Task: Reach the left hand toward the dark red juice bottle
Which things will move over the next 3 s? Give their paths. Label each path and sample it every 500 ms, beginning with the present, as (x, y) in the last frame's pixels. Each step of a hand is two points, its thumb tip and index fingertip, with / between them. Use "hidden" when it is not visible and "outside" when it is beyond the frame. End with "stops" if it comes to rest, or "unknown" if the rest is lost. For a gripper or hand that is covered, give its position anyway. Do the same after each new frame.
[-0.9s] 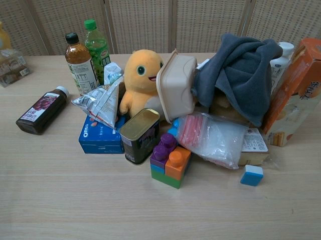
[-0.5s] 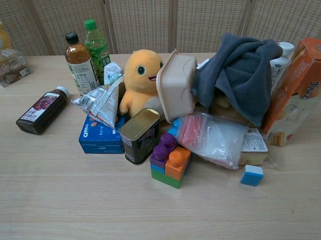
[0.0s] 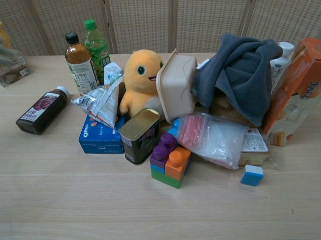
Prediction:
dark red juice bottle: (43, 111) (43, 111) (43, 111) (42, 111) (41, 110) (39, 99) (31, 66)
left robot hand: outside (0, 92)/(53, 88) (4, 107)/(63, 106) (19, 117)/(72, 114) (22, 122)/(61, 118) (23, 106)/(56, 101) (9, 53)/(44, 52)

